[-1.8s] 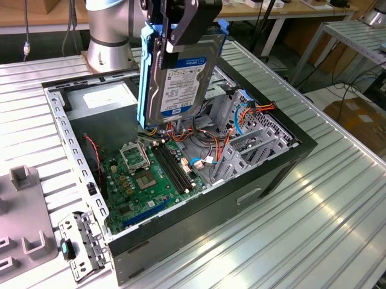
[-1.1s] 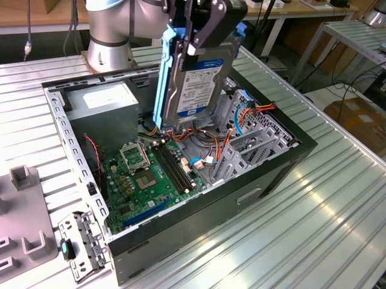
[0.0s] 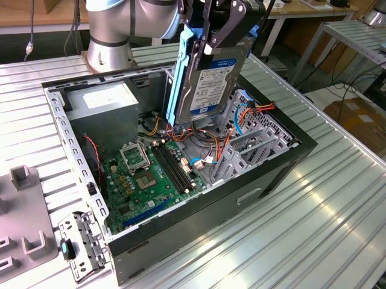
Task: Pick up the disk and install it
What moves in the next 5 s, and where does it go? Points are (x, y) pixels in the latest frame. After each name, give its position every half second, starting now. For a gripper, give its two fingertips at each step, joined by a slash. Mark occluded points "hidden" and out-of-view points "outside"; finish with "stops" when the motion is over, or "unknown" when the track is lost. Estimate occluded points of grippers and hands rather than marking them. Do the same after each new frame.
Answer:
hard drive in blue caddy: (210, 75) (210, 75) (210, 76) (211, 76) (217, 80) (226, 83) (238, 84) (239, 85) (240, 85) (243, 86) (247, 88)
gripper: (193, 56)/(204, 68) (193, 56)/(204, 68) (193, 56)/(204, 68) (194, 57)/(205, 69) (201, 62)/(211, 74) (217, 64)/(228, 75) (225, 65)/(236, 77) (226, 66)/(238, 77) (226, 66)/(238, 77) (229, 67)/(240, 79) (232, 68)/(243, 79)

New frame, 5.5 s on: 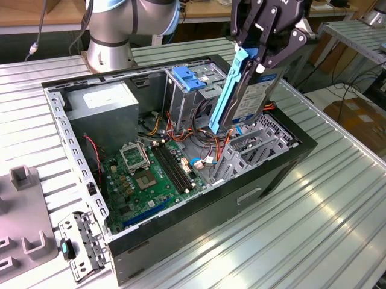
hard drive in blue caddy: (253, 90) (259, 95) (264, 99) (266, 101) (269, 103) (268, 104) (268, 106) (267, 108) (266, 110) stops
gripper: (239, 71)/(250, 82) (245, 75)/(256, 86) (259, 82)/(270, 93) (261, 83)/(272, 93) (261, 86)/(272, 96) (260, 90)/(271, 100) (260, 93)/(271, 103) (260, 95)/(270, 105) stops

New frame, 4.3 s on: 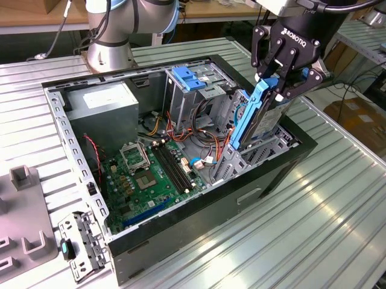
hard drive in blue caddy: (266, 111) (265, 111) (265, 112) (264, 113) (264, 114) (255, 131) (243, 154) stops
gripper: (259, 96)/(270, 106) (259, 96)/(270, 106) (258, 97)/(269, 108) (257, 100)/(267, 111) (257, 101)/(267, 111) (257, 100)/(267, 111) (254, 101)/(267, 114) (253, 105)/(265, 118) (254, 115)/(257, 118) (255, 118)/(255, 119) (255, 119)/(255, 119)

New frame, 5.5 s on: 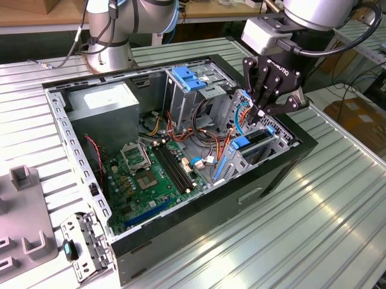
gripper: (254, 119)/(255, 119) (254, 120)/(254, 120) (254, 120)/(254, 120) (254, 120)/(254, 121) (255, 120)/(255, 120) (255, 120)/(256, 120) (256, 119)/(256, 120) (258, 118)/(258, 119) (263, 116)/(263, 116) (267, 112)/(267, 113) (269, 111)/(269, 111)

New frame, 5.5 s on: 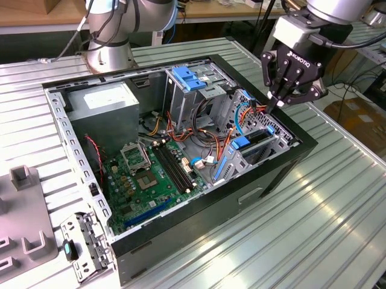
gripper: (272, 109)/(272, 109) (275, 107)/(275, 107) (276, 105)/(276, 106) (276, 105)/(276, 106) (277, 104)/(277, 104) (279, 101)/(279, 101) (281, 99)/(281, 99) (281, 99)/(281, 100) (283, 99)/(283, 99) (281, 100)/(281, 100) (280, 101)/(280, 101)

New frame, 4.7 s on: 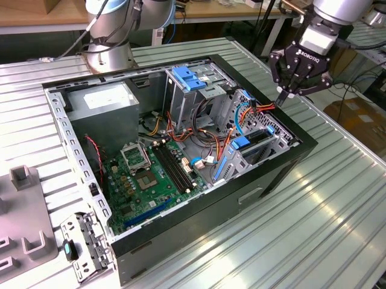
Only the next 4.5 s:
gripper: (280, 101)/(280, 101) (279, 101)/(280, 102) (279, 102)/(280, 102) (277, 98)/(278, 98) (274, 97)/(280, 99) (271, 99)/(280, 101) stops

